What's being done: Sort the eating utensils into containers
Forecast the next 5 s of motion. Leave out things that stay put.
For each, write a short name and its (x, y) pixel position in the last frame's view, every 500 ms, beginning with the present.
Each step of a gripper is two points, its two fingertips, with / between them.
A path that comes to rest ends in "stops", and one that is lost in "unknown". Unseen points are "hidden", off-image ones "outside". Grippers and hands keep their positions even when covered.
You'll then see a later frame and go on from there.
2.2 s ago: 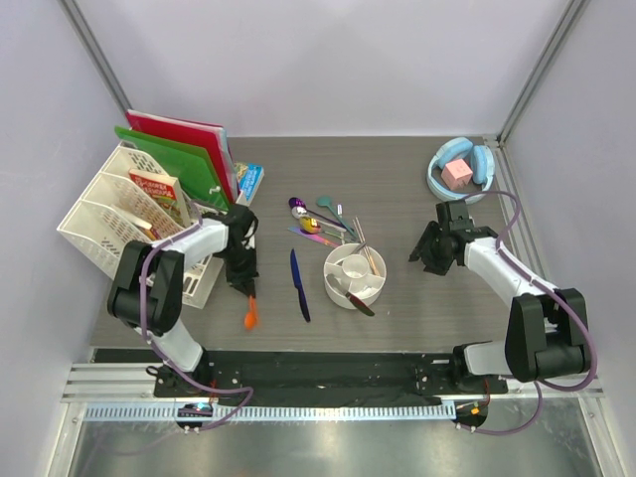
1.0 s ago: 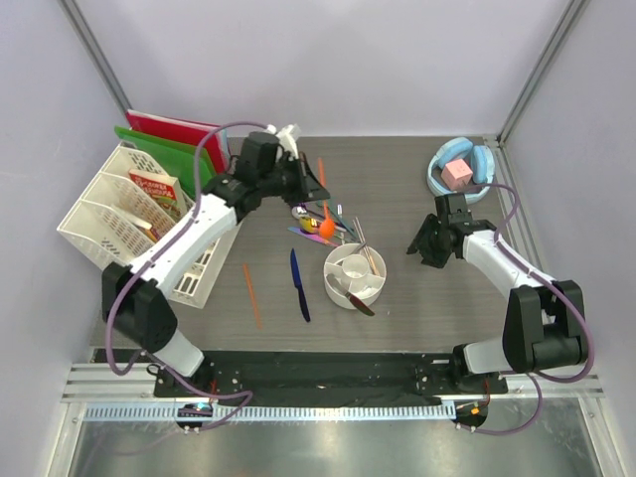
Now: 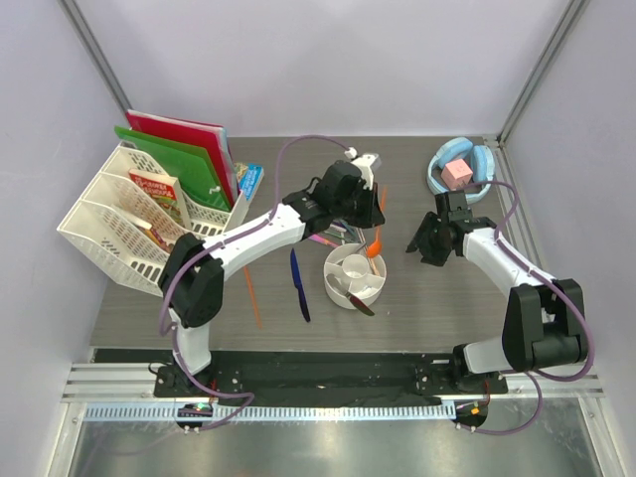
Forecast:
orange spoon: (378, 223) (372, 229) (375, 214) (360, 225) (353, 243) (350, 256) stops
silver table knife: (351, 295) (358, 297) (377, 288) (386, 272) (382, 262) stops
pair of silver chopsticks: (366, 246) (350, 250) (336, 258) (334, 276) (333, 283) stops
robot's left gripper: (384, 220)/(384, 220) (377, 228)/(377, 228) (381, 211)/(381, 211) (365, 225)/(365, 225) (359, 241)/(359, 241) (351, 245)/(358, 248) (342, 219)/(357, 225) (265, 222)/(282, 222) (248, 278)/(265, 275) (243, 293)/(259, 290) (256, 296)/(257, 296)

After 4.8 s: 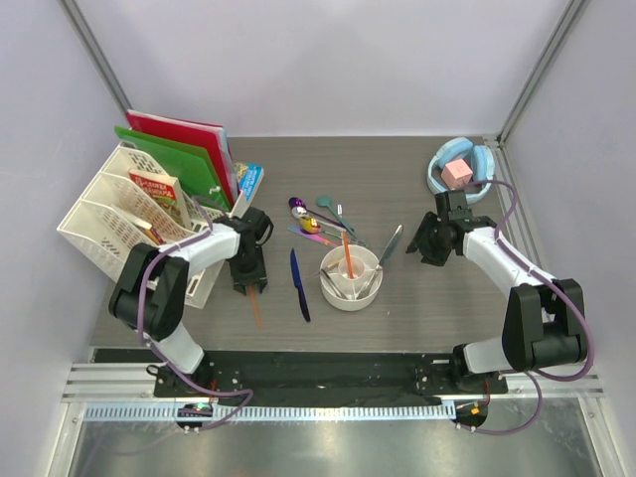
orange chopstick: (252, 295) (262, 299) (277, 256) (302, 221) (337, 224) (339, 232) (340, 240) (340, 247) (336, 250) stops
robot's left gripper: (247, 293)/(260, 291) (264, 298)/(264, 298) (273, 240)/(273, 240) (311, 216)/(311, 216) (340, 226)/(340, 226) (337, 236)/(337, 236) (336, 243)/(336, 243) (329, 245)/(332, 246) (321, 245)/(332, 250) (305, 224)/(318, 228) (307, 243)/(317, 245)

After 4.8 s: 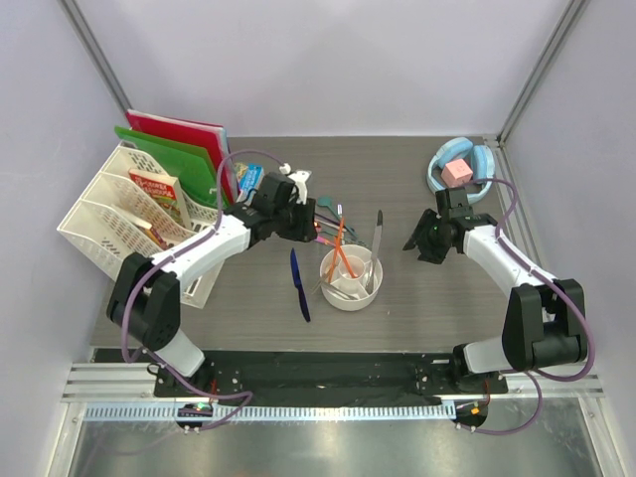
orange chopstick: (336, 250) (336, 250) (335, 257) (333, 261) stops
pair of silver chopsticks: (334, 290) (334, 290) (342, 296) (347, 300) stops
robot's left gripper: (305, 233)/(316, 235) (310, 262)/(320, 265) (312, 274)/(322, 278) (293, 260)/(307, 264) (310, 226)/(323, 229) (314, 232)/(324, 231) (334, 231)/(338, 227) (332, 239)/(336, 235) (332, 239)/(336, 236) (331, 242)/(335, 239) (334, 236)/(339, 233)
robot's right gripper: (406, 248)/(419, 257) (406, 250)/(420, 258) (406, 253)/(420, 261) (406, 254)/(421, 263) (407, 256)/(422, 265) (408, 257)/(422, 266) (408, 260)/(423, 268) (408, 260)/(423, 268) (407, 258)/(422, 267) (407, 261)/(422, 269) (407, 265)/(422, 274)

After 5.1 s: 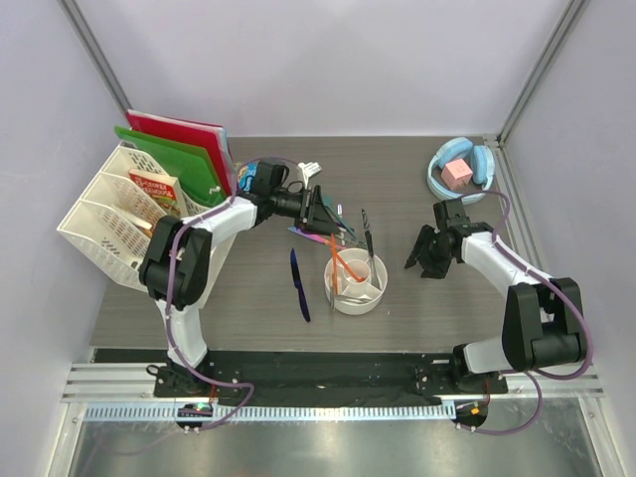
silver table knife: (371, 249) (371, 249) (371, 249) (371, 249) (371, 249) (365, 248) (359, 247) stops
pair of silver chopsticks: (348, 300) (348, 300) (348, 300) (348, 300) (348, 300) (354, 300) (361, 299) stops
robot's left gripper: (336, 235)/(340, 232) (346, 240)/(350, 237) (346, 231)/(349, 229) (342, 233)/(346, 231) (335, 229)/(341, 227) (315, 235)/(322, 233) (314, 237)/(321, 235) (288, 233)/(300, 231) (298, 221)/(309, 217) (303, 226)/(314, 222) (297, 229)/(308, 225)
robot's right gripper: (407, 266)/(422, 274) (407, 266)/(422, 275) (406, 266)/(421, 274) (406, 268)/(421, 276) (406, 269)/(421, 277) (397, 259)/(410, 267) (393, 254)/(406, 262) (396, 249)/(410, 256) (394, 228)/(409, 236) (395, 221)/(410, 228) (395, 230)/(410, 238)

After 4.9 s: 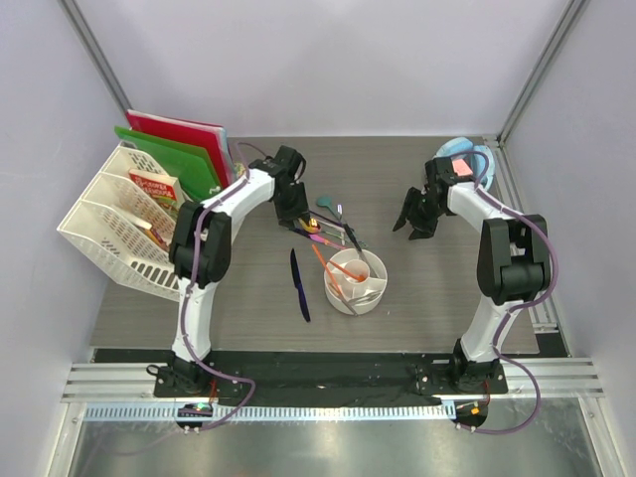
gold iridescent spoon: (331, 234) (331, 234) (335, 234) (331, 234) (320, 218) (309, 209) (299, 211) (323, 245) (331, 249) (336, 243) (344, 253)
robot's left gripper: (297, 228)/(308, 224) (300, 229)/(311, 226) (308, 225)/(311, 224) (309, 220)/(309, 220) (290, 206)/(290, 206) (284, 187)/(284, 187) (266, 186)/(266, 186) (302, 215)/(302, 215) (314, 219)/(314, 219) (319, 213)/(319, 213) (333, 224)/(333, 224)
robot's right gripper: (395, 230)/(410, 238) (395, 238)/(410, 246) (396, 237)/(411, 245) (396, 239)/(411, 247) (396, 239)/(410, 247) (395, 241)/(410, 249) (395, 241)/(409, 249) (397, 248)/(411, 256) stops

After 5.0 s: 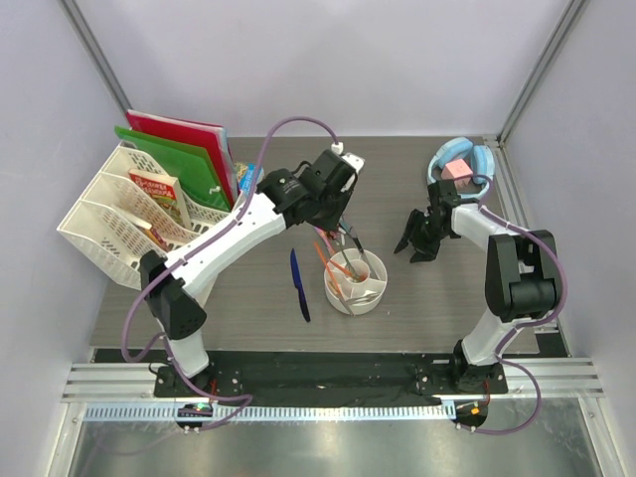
silver spoon: (322, 217) hidden hidden (322, 217) (322, 217) (322, 217) (322, 218) (323, 218) (306, 229) (311, 227) (313, 227)
robot's left gripper: (333, 223)/(333, 223) (335, 234)/(337, 235) (333, 237)/(342, 242) (321, 215)/(339, 224) (287, 186)/(302, 186) (308, 213)/(322, 212) (299, 211)/(313, 209) (300, 210)/(313, 208) (312, 208)/(312, 208) (308, 214)/(314, 213) (315, 220)/(322, 220)

